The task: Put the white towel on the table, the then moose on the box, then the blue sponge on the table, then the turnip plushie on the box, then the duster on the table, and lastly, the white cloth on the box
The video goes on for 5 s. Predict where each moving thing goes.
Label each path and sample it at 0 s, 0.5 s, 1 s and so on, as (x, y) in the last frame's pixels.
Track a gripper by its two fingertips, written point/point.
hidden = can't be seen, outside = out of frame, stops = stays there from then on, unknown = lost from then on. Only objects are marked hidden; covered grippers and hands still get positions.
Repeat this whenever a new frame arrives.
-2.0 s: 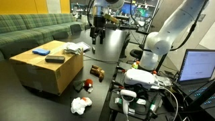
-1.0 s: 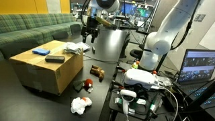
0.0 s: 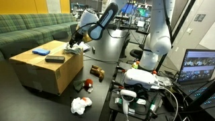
white towel: (73, 48) (72, 49) (72, 49) (72, 49) (80, 46) (92, 49) (95, 54) (98, 59) (100, 67) stops
gripper: (78, 45)/(71, 48) (75, 45)/(68, 48) (72, 48)/(67, 51) (71, 48)/(69, 49) (79, 45)/(76, 46) (92, 46)/(90, 47) (101, 54)/(99, 55) (104, 59)/(102, 60) (102, 59)/(98, 61) (101, 59)/(95, 62) (101, 65)/(95, 68)

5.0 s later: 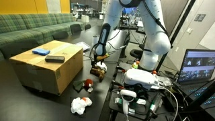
brown moose plushie: (98, 72) (98, 72) (98, 72) (97, 72) (97, 72) (96, 73) (94, 74) (89, 72) (83, 64) (76, 53) (69, 42)
gripper: (101, 65)/(95, 68) (103, 69)/(97, 73) (104, 72)/(98, 75) (103, 73)/(97, 76) (102, 74)/(97, 77) (101, 75)/(99, 77) (99, 79)/(99, 79) (93, 79)/(93, 79) (86, 67)/(86, 67) (77, 53)/(77, 53) (71, 45)/(71, 45)

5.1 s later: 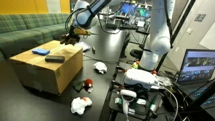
brown moose plushie: (69, 40) (68, 44) (66, 48) stops
gripper: (71, 45)/(71, 45) (68, 48)/(68, 48) (67, 52)/(65, 52) (68, 49)/(61, 50) (64, 44)/(53, 46) (51, 48)/(39, 50) (43, 51)/(31, 55) (41, 48)/(29, 52) (47, 48)/(36, 52) (48, 50)/(38, 54) (46, 50)/(39, 53)

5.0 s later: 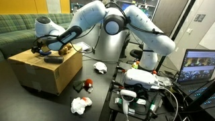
blue sponge: (43, 52) (42, 53) (44, 53) (47, 49) (58, 48) (75, 54) (88, 62) (89, 68) (90, 73) (90, 75) (90, 77)
gripper: (46, 50)/(39, 53) (41, 52)/(38, 53) (42, 53)/(42, 53) (44, 48)/(44, 48) (55, 46)/(55, 46) (75, 53)/(75, 53) (88, 64)/(88, 64) (90, 73)/(90, 73) (89, 74)/(89, 74) (89, 74)/(87, 75) (91, 75)/(84, 79)

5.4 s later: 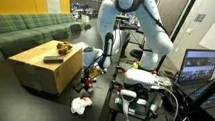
red turnip plushie with green leaves: (84, 85) (84, 85) (83, 85) (81, 85) (77, 84) (70, 67) (57, 50) (41, 45) (28, 49) (24, 52) (25, 52)
gripper: (92, 79)/(85, 84) (92, 80)/(85, 85) (92, 82)/(86, 86) (88, 84)/(86, 85) (84, 82)/(83, 83) (78, 65)/(76, 66) (66, 48)/(64, 49) (50, 45)/(48, 45) (36, 50)/(33, 50) (32, 52)/(30, 52) (36, 51)/(31, 52)

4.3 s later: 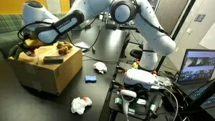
dark rectangular duster: (53, 60) (53, 60) (53, 60) (53, 60) (53, 60) (53, 60) (53, 60) (53, 60) (53, 60) (51, 60) (49, 60)
gripper: (32, 52)/(30, 52) (34, 52)/(32, 52) (39, 50)/(30, 52) (42, 43)/(28, 45) (48, 45)/(36, 48) (60, 55)/(53, 59) (68, 60)/(64, 64) (66, 59)/(61, 64) (64, 57)/(60, 62) (62, 56)/(58, 62) (58, 57)/(54, 63)

